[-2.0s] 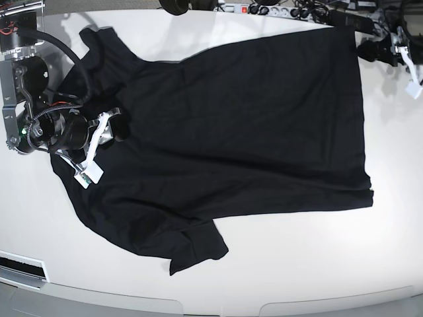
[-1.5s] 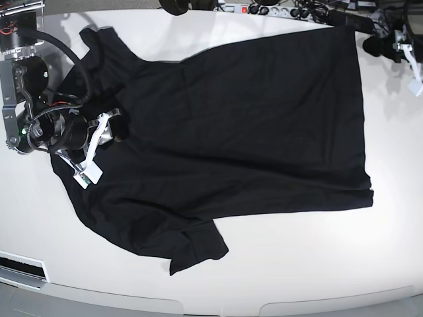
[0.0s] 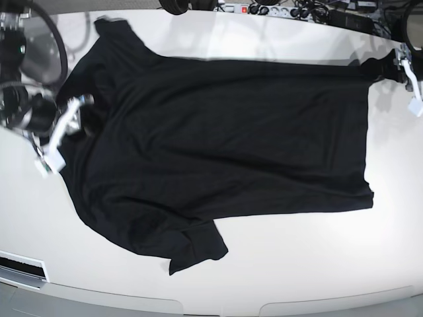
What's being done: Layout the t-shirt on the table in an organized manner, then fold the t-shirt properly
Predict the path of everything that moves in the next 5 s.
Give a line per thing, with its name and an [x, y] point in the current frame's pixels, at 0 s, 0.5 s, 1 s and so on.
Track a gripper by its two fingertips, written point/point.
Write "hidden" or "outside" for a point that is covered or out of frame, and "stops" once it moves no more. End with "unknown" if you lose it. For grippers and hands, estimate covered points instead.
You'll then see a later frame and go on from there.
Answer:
black t-shirt: [209, 145] [209, 145] [209, 144] [210, 141] [211, 137] [213, 133] [218, 123] [223, 113] [223, 104] stops
robot's left gripper: [367, 66]/[367, 66] [372, 69]/[371, 69] [375, 69]/[375, 69] [381, 71]/[380, 71] [382, 77]/[381, 77] [395, 92]/[394, 92] [402, 57]/[401, 57] [399, 35]/[399, 34] [398, 26]/[398, 25] [398, 1]/[397, 1] [399, 25]/[398, 24]
robot's right gripper: [103, 127]/[87, 136] [77, 93]/[55, 92] [71, 108]/[54, 100] [84, 108]/[68, 101] [97, 92]/[95, 92] [78, 66]/[76, 67] [73, 49]/[71, 50] [82, 28]/[80, 29] [82, 19]/[80, 20] [82, 19]/[80, 20] [82, 26]/[80, 27]

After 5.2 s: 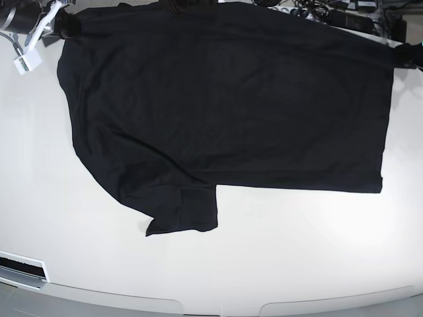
black t-shirt: [220, 104] [219, 110] [219, 115] [219, 118] [219, 119] [219, 118] [219, 118] [219, 119] [220, 124] stops
robot's left gripper: [401, 51]/[400, 51] [403, 68]/[402, 68] [399, 77]/[398, 77] [400, 80]/[400, 80] [403, 87]/[400, 85] [415, 97]/[399, 88] [414, 98]/[398, 88] stops
robot's right gripper: [81, 33]/[79, 34] [73, 64]/[71, 65] [68, 73]/[66, 74] [66, 91]/[64, 92] [69, 93]/[62, 96] [87, 70]/[64, 78] [103, 43]/[83, 44] [147, 33]/[133, 36] [148, 84]/[147, 85] [164, 125]/[163, 126] [153, 187]/[128, 190]

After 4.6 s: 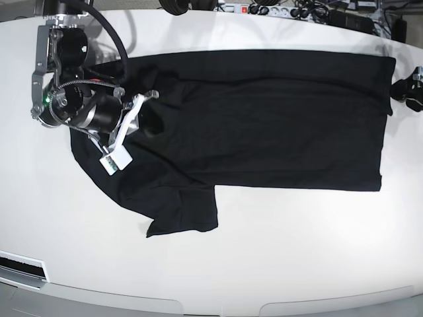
robot's left gripper: [412, 100]/[396, 91] [412, 100]/[396, 90] [410, 98]/[399, 92] [410, 98]/[399, 92] [410, 98]/[399, 92] [409, 97]/[398, 91] [409, 97]/[398, 91] [409, 97]/[398, 91] [409, 97]/[398, 91] [397, 101]/[397, 101] [383, 93]/[383, 93]
robot's right gripper: [164, 131]/[163, 132] [156, 188]/[131, 193] [174, 121]/[173, 122] [193, 110]/[183, 119] [202, 104]/[195, 119] [195, 109]/[180, 133] [188, 140]/[186, 142] [214, 156]/[213, 158] [193, 176]/[165, 201] [126, 135]/[108, 142] [106, 109]/[105, 110]

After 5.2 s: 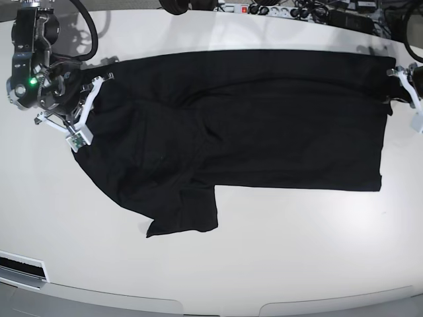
black t-shirt: [219, 125] [220, 126] [220, 122] [216, 113] [211, 104] [209, 100] [210, 97] [212, 92] stops
robot's left gripper: [379, 91]/[379, 91] [359, 81]/[358, 81] [371, 84]/[370, 84] [368, 65]/[368, 65] [375, 71]/[374, 71] [361, 73]/[360, 73] [360, 59]/[360, 59] [364, 50]/[363, 50] [381, 61]/[380, 61] [411, 130]/[396, 129] [397, 142]/[384, 148]
robot's right gripper: [104, 113]/[103, 114] [108, 105]/[107, 106] [109, 81]/[109, 81] [108, 48]/[107, 48] [88, 46]/[88, 46] [90, 47]/[89, 48] [89, 47]/[89, 47] [90, 40]/[89, 40] [80, 48]/[70, 55] [97, 74]/[86, 81] [96, 73]/[86, 80]

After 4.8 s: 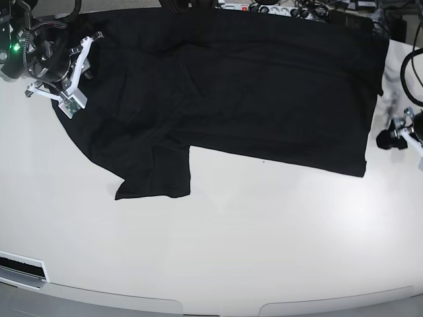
black t-shirt: [212, 91] [212, 91] [212, 91] [212, 91] [212, 91] [212, 91] [212, 95] [214, 101] [217, 106] [221, 101] [220, 93]
robot's left gripper: [399, 138]/[385, 141] [369, 151]/[356, 157] [345, 179]/[330, 181] [344, 182]/[343, 183] [347, 162]/[346, 162] [346, 161]/[346, 161] [347, 167]/[346, 167] [365, 180]/[365, 180] [373, 184]/[372, 184] [380, 170]/[379, 170] [379, 161]/[378, 161]
robot's right gripper: [96, 74]/[86, 81] [96, 73]/[86, 80] [96, 73]/[86, 80] [99, 106]/[83, 115] [96, 156]/[74, 156] [107, 160]/[92, 156] [102, 174]/[101, 174] [84, 197]/[82, 197] [80, 195]/[78, 195] [75, 167]/[73, 168] [73, 166]/[71, 166]

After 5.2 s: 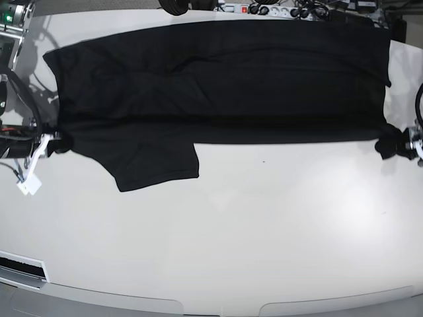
black t-shirt: [219, 90] [220, 86] [216, 79] [215, 79] [215, 79] [215, 79] [216, 78] [217, 77] [219, 74] stops
robot's left gripper: [382, 147]/[382, 147] [390, 140]/[389, 140] [385, 107]/[384, 107] [388, 99]/[378, 100] [389, 106]/[379, 109] [388, 106]/[378, 109] [380, 108]/[370, 110] [381, 109]/[371, 112] [381, 109]/[371, 112] [380, 110]/[371, 113] [381, 113]/[371, 116]
robot's right gripper: [73, 146]/[72, 147] [61, 147]/[59, 147] [63, 136]/[61, 136] [62, 129]/[48, 135] [91, 166]/[73, 169] [114, 167]/[93, 165] [147, 160]/[133, 162] [152, 162]/[150, 163] [165, 83]/[164, 85] [164, 33]/[162, 35] [144, 30]/[129, 49]

